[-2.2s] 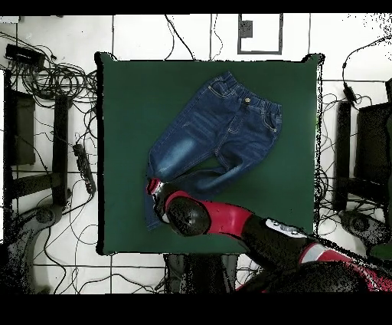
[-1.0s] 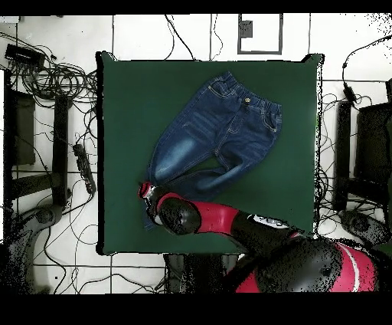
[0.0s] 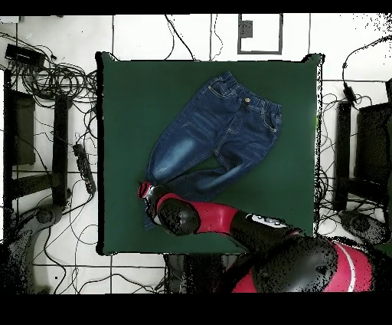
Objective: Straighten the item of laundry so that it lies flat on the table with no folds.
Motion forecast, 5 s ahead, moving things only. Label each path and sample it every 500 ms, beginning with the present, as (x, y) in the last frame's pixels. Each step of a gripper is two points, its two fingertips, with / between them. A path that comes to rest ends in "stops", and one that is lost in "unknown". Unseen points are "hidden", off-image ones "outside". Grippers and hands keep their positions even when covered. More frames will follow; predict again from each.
gripper: (141, 182)/(150, 186) (148, 179)/(158, 182) (158, 174)/(168, 178) (155, 180)/(165, 184) (154, 182)/(163, 186) (153, 182)/(163, 186) (153, 182)/(163, 186) (154, 182)/(164, 186) (155, 182)/(163, 186) (158, 183)/(158, 183) (158, 183)/(158, 183)

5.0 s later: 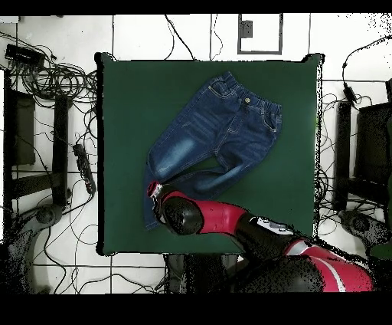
blue denim jeans: (210, 148) (209, 148) (207, 148) (206, 148) (206, 149) (203, 149) (200, 150) (198, 151) stops
gripper: (157, 183)/(157, 183) (151, 179)/(151, 179) (145, 174)/(145, 174) (145, 173)/(145, 173) (144, 173)/(144, 173) (139, 171)/(139, 171) (133, 170)/(133, 170) (130, 171)/(130, 171) (115, 172)/(125, 179) (118, 171)/(128, 178) (115, 170)/(124, 177)

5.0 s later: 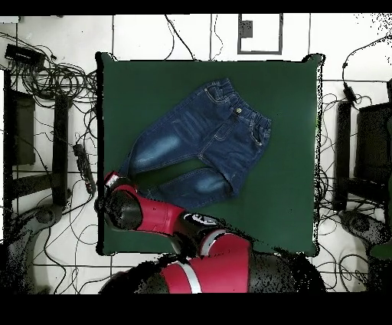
gripper: (115, 171)/(125, 178) (121, 170)/(121, 170) (121, 169)/(121, 169) (122, 169)/(122, 169) (115, 165)/(115, 165) (125, 159)/(125, 159) (138, 155)/(138, 155) (140, 155)/(140, 155) (135, 155)/(135, 155) (132, 155)/(132, 155) (132, 157)/(132, 157)

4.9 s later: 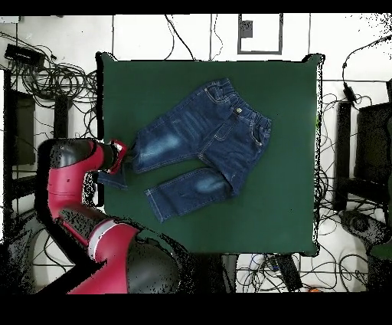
gripper: (132, 157)/(132, 157) (133, 158)/(133, 158) (132, 156)/(132, 156) (126, 153)/(126, 153) (121, 152)/(121, 152) (122, 157)/(122, 157) (122, 157)/(122, 157) (120, 159)/(120, 159) (119, 164)/(119, 164) stops

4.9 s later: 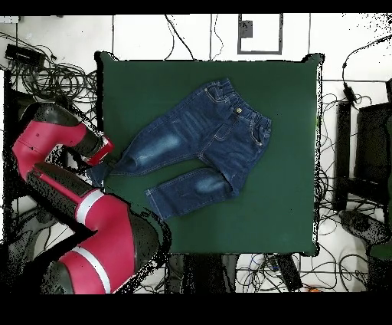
gripper: (117, 163)/(117, 163) (115, 163)/(115, 163) (119, 163)/(110, 170) (119, 164)/(110, 172) (112, 171)/(103, 179) (104, 158)/(93, 167) (94, 135)/(83, 144) (97, 135)/(85, 142) (98, 148)/(86, 157) (127, 129)/(118, 142) (152, 128)/(149, 144)

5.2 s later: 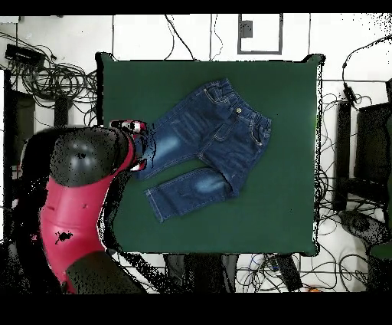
gripper: (148, 131)/(148, 148) (141, 134)/(145, 150) (159, 141)/(166, 154) (179, 141)/(187, 153) (185, 150)/(193, 161) (183, 168)/(191, 177) (178, 179)/(188, 187) (174, 184)/(184, 191) (167, 184)/(177, 190) (162, 183)/(172, 189) (162, 181)/(172, 187)

